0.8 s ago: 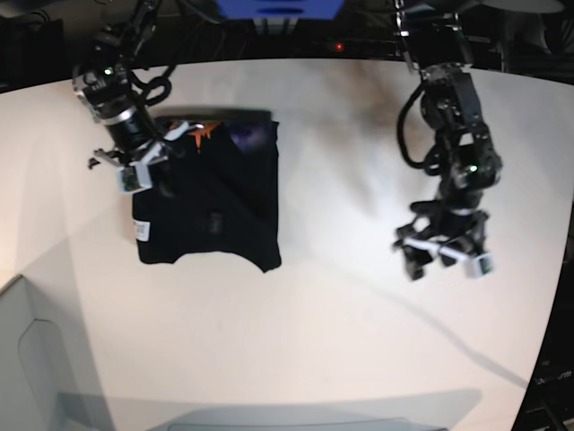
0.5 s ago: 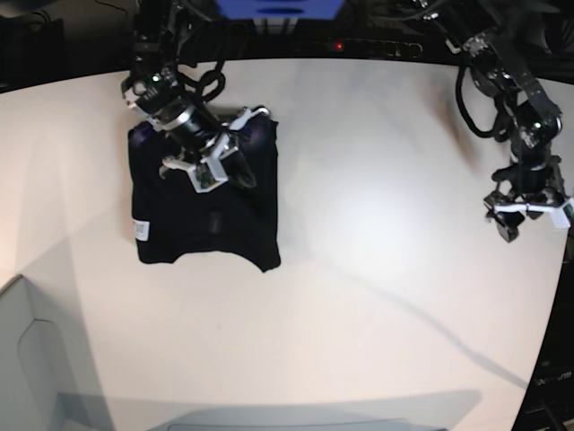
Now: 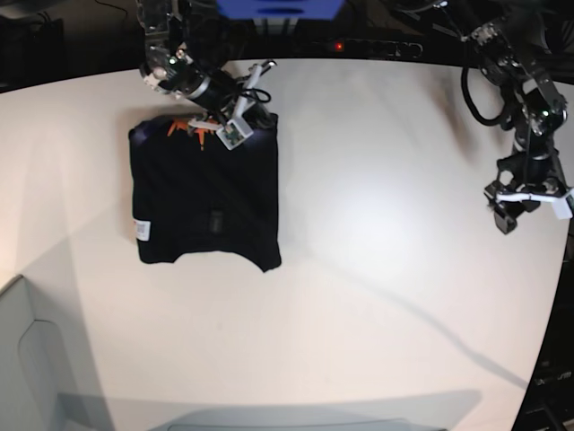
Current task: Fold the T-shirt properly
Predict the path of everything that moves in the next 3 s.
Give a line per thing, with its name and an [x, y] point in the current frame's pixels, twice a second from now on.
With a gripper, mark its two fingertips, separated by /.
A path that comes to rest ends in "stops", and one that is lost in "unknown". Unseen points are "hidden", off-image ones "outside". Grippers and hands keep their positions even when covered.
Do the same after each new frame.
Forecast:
black folded T-shirt: [206, 190] [206, 190] [209, 181] [211, 175] stops
robot's left gripper: [529, 213]/[508, 231] [530, 212]/[508, 229] [529, 209]/[507, 227] [541, 181]/[520, 199] [526, 136]/[505, 153] [508, 42]/[508, 42] [431, 18]/[431, 18]
robot's right gripper: [271, 124]/[270, 125] [267, 174]/[265, 175] [271, 132]/[270, 132] [175, 169]/[173, 170] [164, 156]/[163, 157] [98, 61]/[97, 61] [156, 20]/[155, 20]

